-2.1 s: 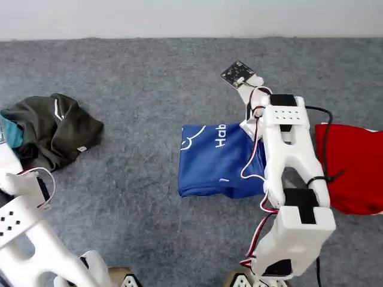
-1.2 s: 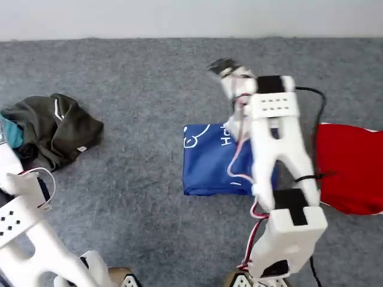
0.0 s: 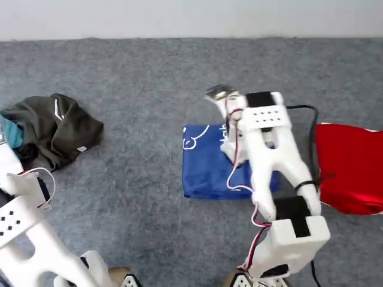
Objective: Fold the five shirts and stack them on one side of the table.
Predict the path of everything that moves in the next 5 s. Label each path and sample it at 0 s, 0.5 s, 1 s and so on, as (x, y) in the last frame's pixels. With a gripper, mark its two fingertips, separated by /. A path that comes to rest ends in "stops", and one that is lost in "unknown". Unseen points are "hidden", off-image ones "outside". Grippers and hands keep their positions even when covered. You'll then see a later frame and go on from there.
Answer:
blue printed shirt: (230, 160) (230, 161) (232, 160) (234, 158) (235, 157) (235, 157) (235, 157) (235, 157) (237, 155) (266, 153) (312, 152)
right gripper: (238, 163)/(243, 160) (247, 159)/(254, 158) (249, 151)/(256, 149) (251, 144)/(257, 140) (254, 136)/(259, 130) (244, 140)/(257, 134) (235, 144)/(255, 137) (235, 149)/(254, 144) (244, 150)/(254, 149) (279, 148)/(284, 149) (327, 146)/(333, 147)

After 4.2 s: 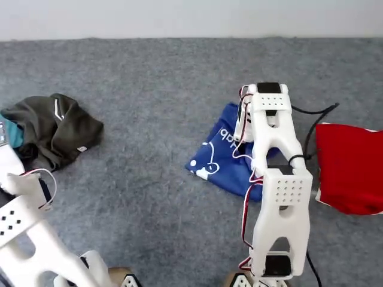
blue printed shirt: (238, 154) (285, 152) (331, 151) (349, 158) (348, 169) stops
left gripper: (40, 199)/(32, 203) (40, 199)/(32, 202) (39, 199)/(31, 202) (39, 199)/(31, 202) (39, 199)/(31, 202) (39, 199)/(31, 202) (35, 193)/(28, 196) (52, 172)/(35, 173) (69, 150)/(43, 149) (80, 142)/(54, 139) (71, 123)/(66, 123)
right gripper: (250, 149)/(256, 149) (298, 147)/(304, 148) (347, 146)/(352, 147) (372, 154)/(376, 156) (381, 169)/(382, 171) outside (368, 157)/(382, 163) (337, 168)/(352, 172) (307, 178)/(323, 181) (288, 184)/(305, 187) (288, 184)/(305, 187)

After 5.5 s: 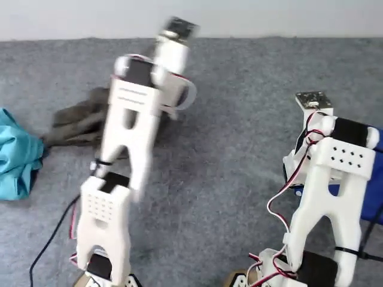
dark olive shirt: (119, 120) (143, 130) (168, 140) (183, 146) (183, 146) (184, 143) (187, 136) (190, 132) (192, 142) stops
left gripper: (159, 115)/(154, 114) (127, 119)/(110, 122) (94, 124)/(66, 130) (65, 135)/(32, 143) (39, 156)/(14, 165) (35, 166)/(11, 175) (62, 159)/(31, 168) (85, 155)/(47, 163) (88, 163)/(50, 169) (90, 166)/(51, 170) (90, 167)/(51, 171)
right gripper: (288, 184)/(305, 187) (253, 184)/(268, 182) (218, 183)/(232, 177) (191, 176)/(203, 167) (175, 159)/(186, 149) (180, 141)/(190, 132) (217, 123)/(225, 117) (249, 112)/(256, 108) (261, 129)/(273, 124) (254, 133)/(270, 127) (248, 133)/(264, 127)

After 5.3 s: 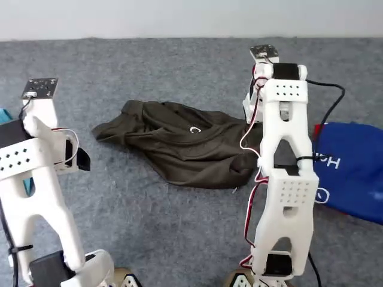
dark olive shirt: (193, 143) (193, 143) (189, 146) (189, 146) (189, 146) (186, 142) (178, 124) (177, 129) (178, 140) (180, 144) (183, 142)
left gripper: (90, 167)/(51, 171) (90, 167)/(51, 171) (90, 167)/(51, 171) (91, 170)/(53, 172) (93, 178)/(56, 176) (93, 178)/(56, 176) (94, 177)/(57, 175) (91, 170)/(52, 172) (87, 161)/(47, 169) (119, 159)/(82, 159) (158, 160)/(129, 149)
right gripper: (250, 131)/(264, 126) (260, 120)/(265, 118) (239, 105)/(249, 98) (228, 121)/(242, 113) (230, 127)/(242, 122) (230, 114)/(235, 110) (199, 78)/(204, 74) (195, 73)/(199, 68) (198, 76)/(201, 71) (219, 85)/(223, 80) (237, 87)/(241, 82)

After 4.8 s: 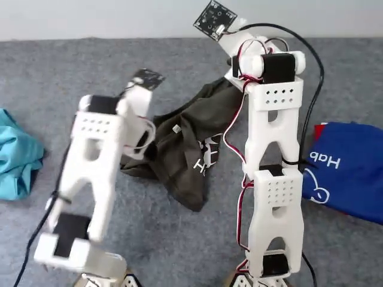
left gripper: (153, 159)/(122, 149) (164, 161)/(139, 147) (154, 157)/(141, 149) (142, 154)/(137, 151) (130, 156)/(125, 153) (117, 157)/(113, 155) (117, 159)/(112, 156) (124, 160)/(119, 157) (136, 162)/(123, 156) (137, 160)/(122, 153) (139, 160)/(124, 152)
right gripper: (237, 86)/(241, 82) (236, 87)/(241, 83) (236, 87)/(241, 83) (240, 86)/(244, 81) (249, 82)/(253, 77) (257, 78)/(262, 73) (259, 78)/(263, 74) (255, 83)/(259, 78) stops

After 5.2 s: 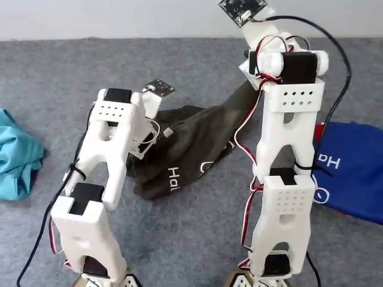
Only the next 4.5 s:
dark olive shirt: (183, 141) (183, 141) (182, 133) (183, 133) (184, 141) (184, 141) (184, 142) stops
left gripper: (142, 163)/(126, 152) (129, 153)/(124, 151) (122, 138)/(117, 135) (119, 153)/(114, 150) (126, 177)/(121, 173) (133, 180)/(124, 175) (146, 190)/(125, 176) (164, 201)/(142, 185) (193, 206)/(173, 189) (202, 206)/(184, 188)

